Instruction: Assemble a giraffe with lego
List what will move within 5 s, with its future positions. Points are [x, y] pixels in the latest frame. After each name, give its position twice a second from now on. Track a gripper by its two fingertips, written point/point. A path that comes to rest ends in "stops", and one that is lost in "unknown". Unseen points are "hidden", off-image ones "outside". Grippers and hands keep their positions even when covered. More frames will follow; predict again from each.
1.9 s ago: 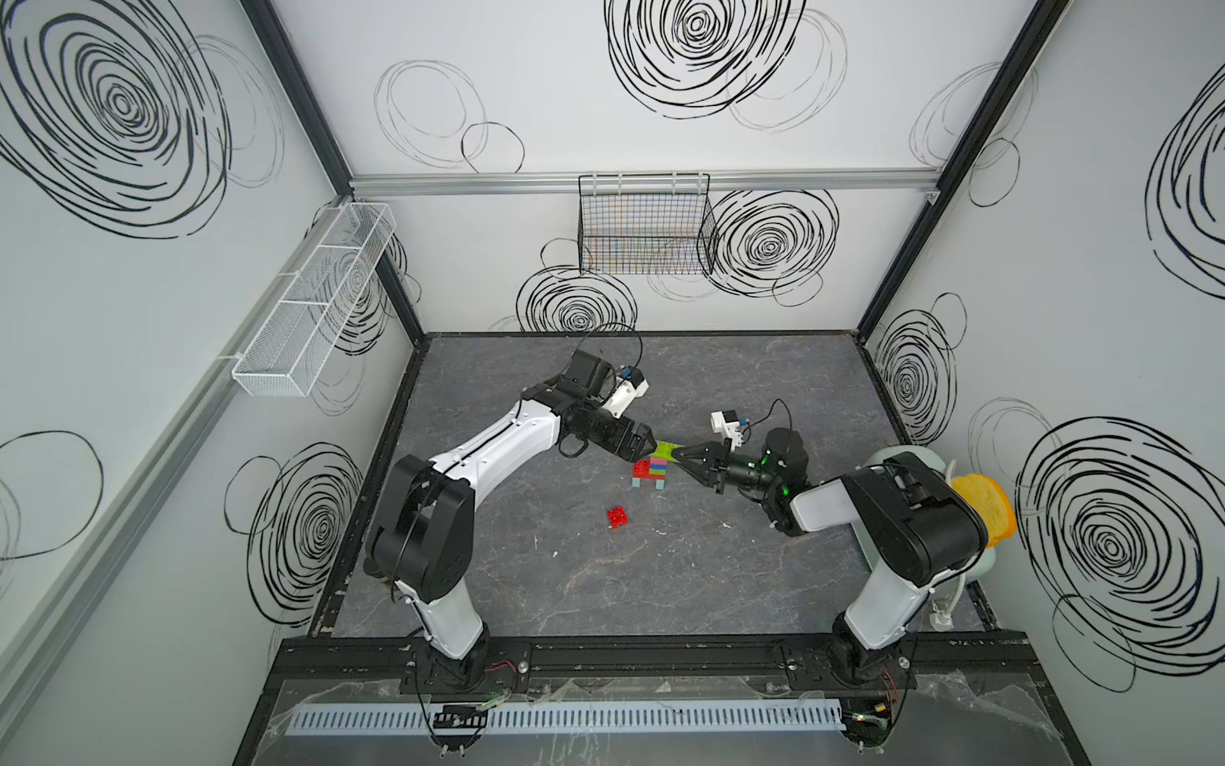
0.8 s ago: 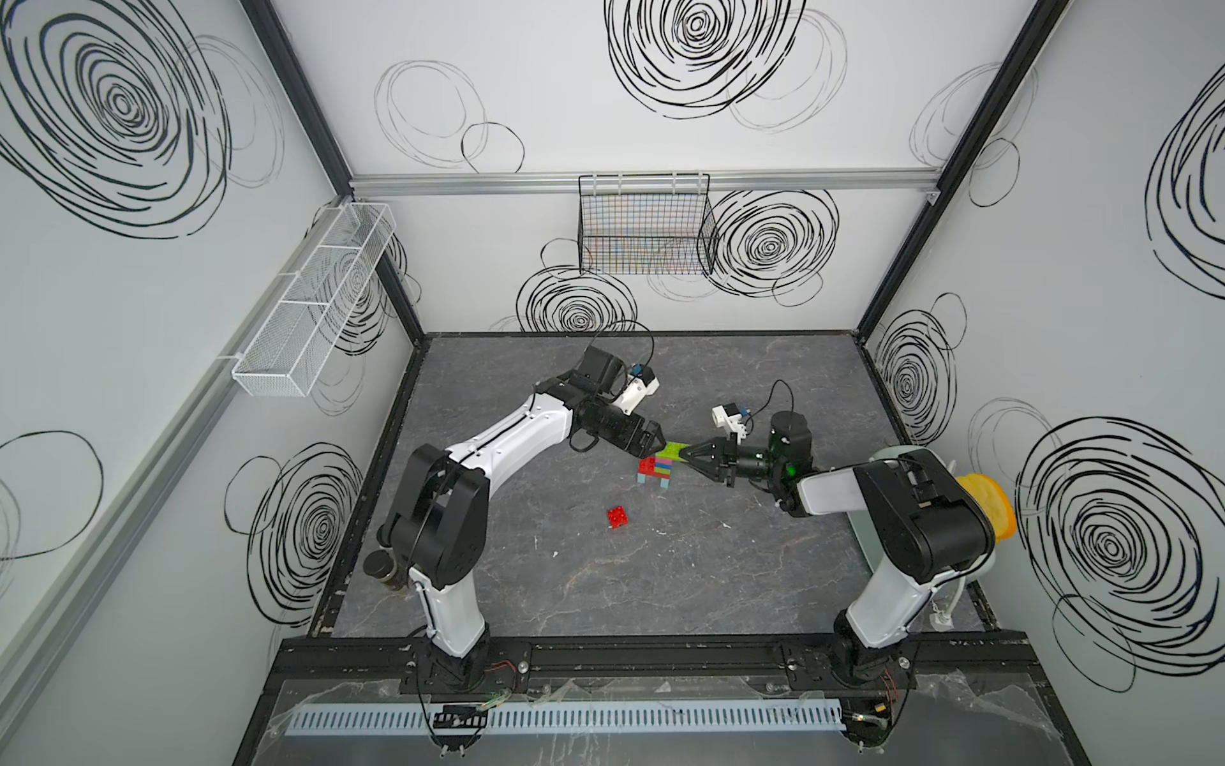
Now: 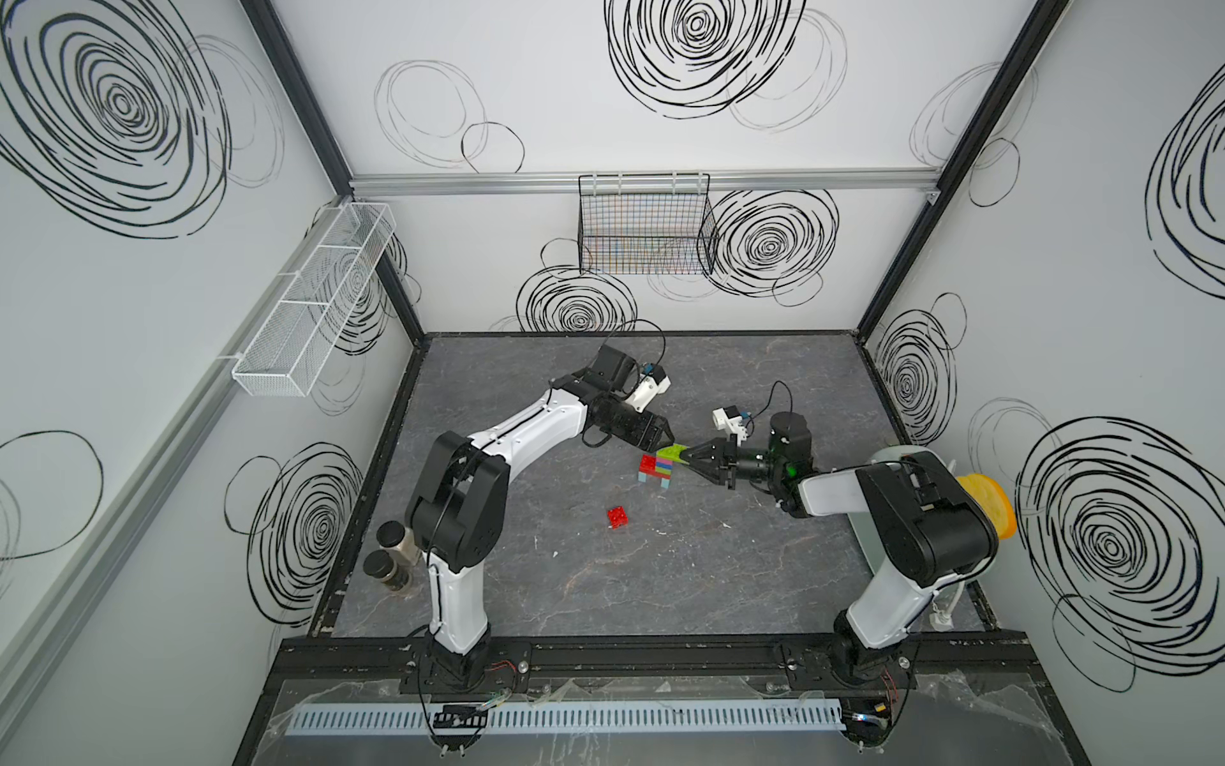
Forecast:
robot's left gripper: [648, 429]/[671, 441] [647, 426]/[673, 440] [607, 408]/[641, 428] [535, 407]/[574, 421] [514, 404]/[554, 413] [515, 403]/[555, 411] [516, 403]/[556, 412] [540, 410]/[577, 424] stops
robot's right gripper: [681, 455]/[682, 460] [696, 451]/[703, 466] [642, 478]/[669, 475] [611, 507]/[638, 496] [603, 516]/[627, 503] [608, 521]/[625, 512] [613, 520]/[626, 513] [610, 455]/[626, 454] [646, 443]/[662, 447] [654, 443]/[669, 447] [661, 444]/[677, 448]

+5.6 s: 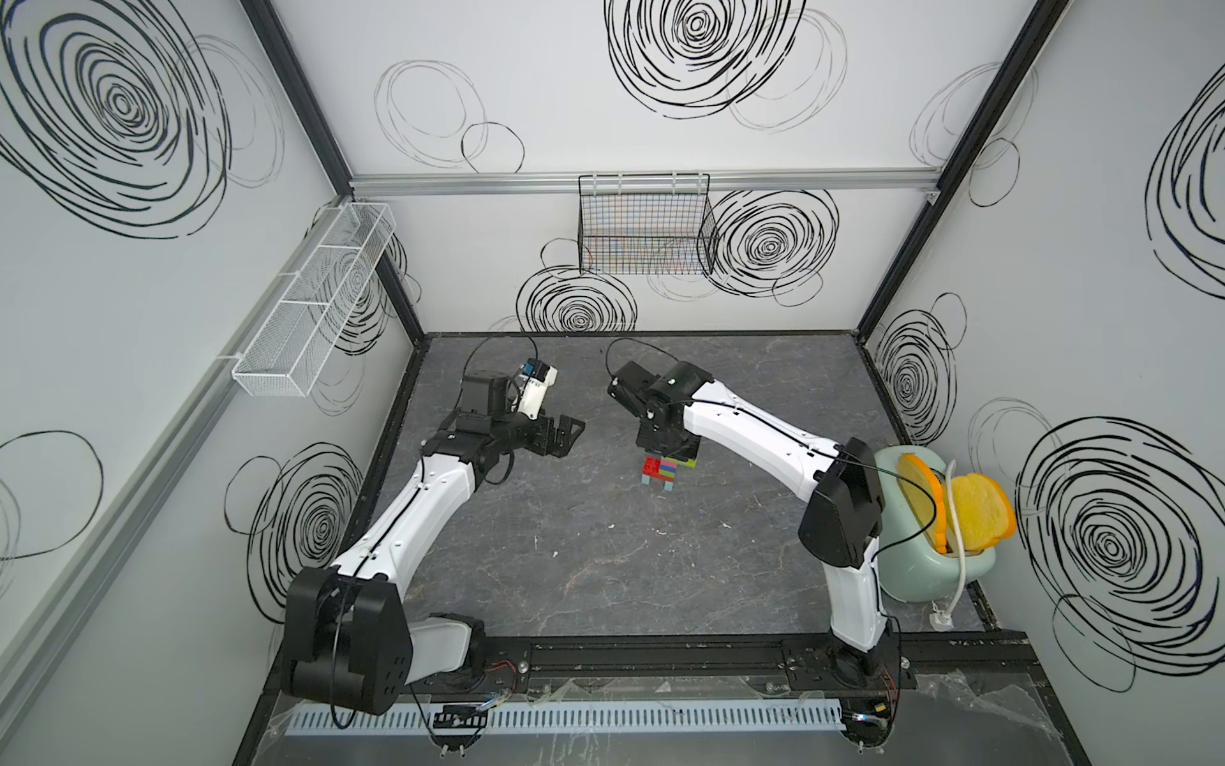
robot's right gripper: [666, 445]/[681, 448] [667, 446]/[682, 451] [665, 444]/[680, 449] [655, 436]/[683, 445] [664, 426]/[676, 429] [674, 439]/[675, 439] [658, 425]/[674, 428] [660, 411]/[696, 410] [648, 414]/[679, 411] [660, 429]/[675, 429] [671, 432]/[682, 437]

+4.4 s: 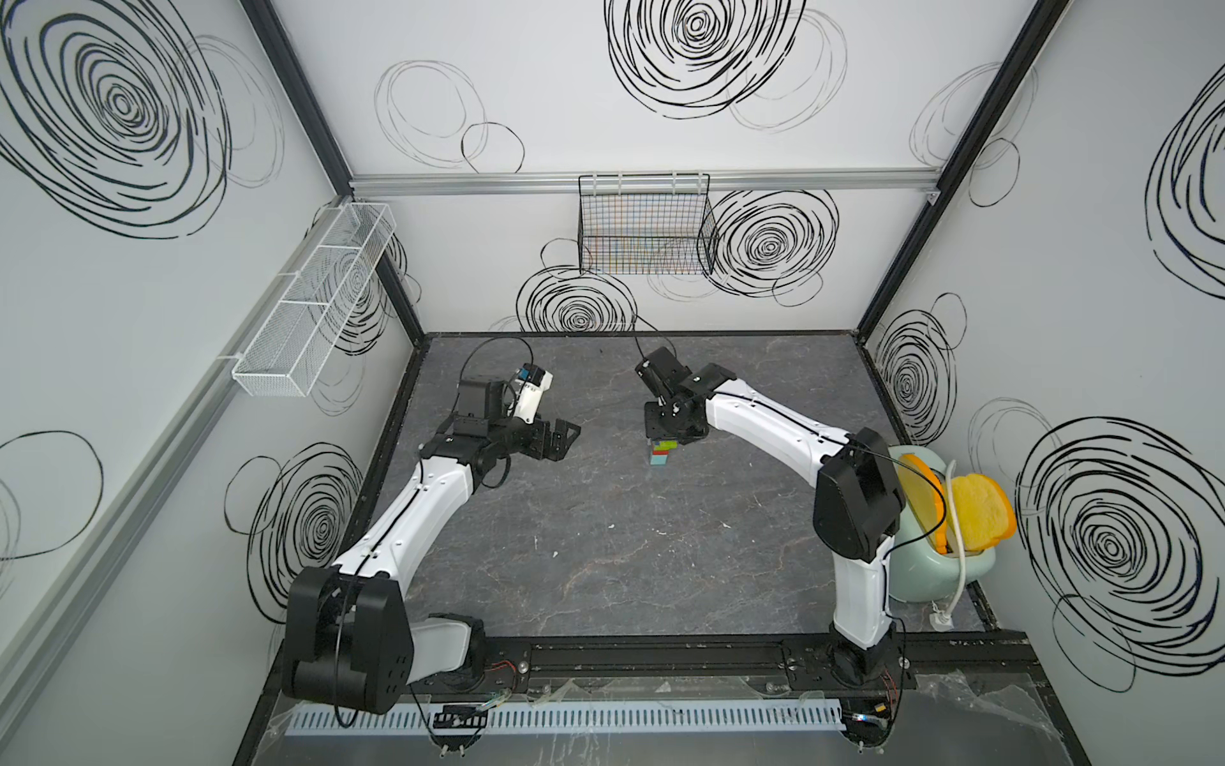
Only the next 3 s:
robot's left gripper: [543, 415]/[579, 429] [541, 414]/[577, 429] [518, 403]/[558, 412] [508, 416]/[548, 426] [519, 416]/[559, 433] [493, 419]/[536, 426] [492, 419]/[535, 426]
robot's right gripper: [659, 428]/[673, 428] [671, 432]/[683, 437] [677, 450]/[709, 466] [728, 420]/[768, 426] [787, 444]/[836, 449] [793, 431]/[841, 436] [791, 434]/[839, 437]

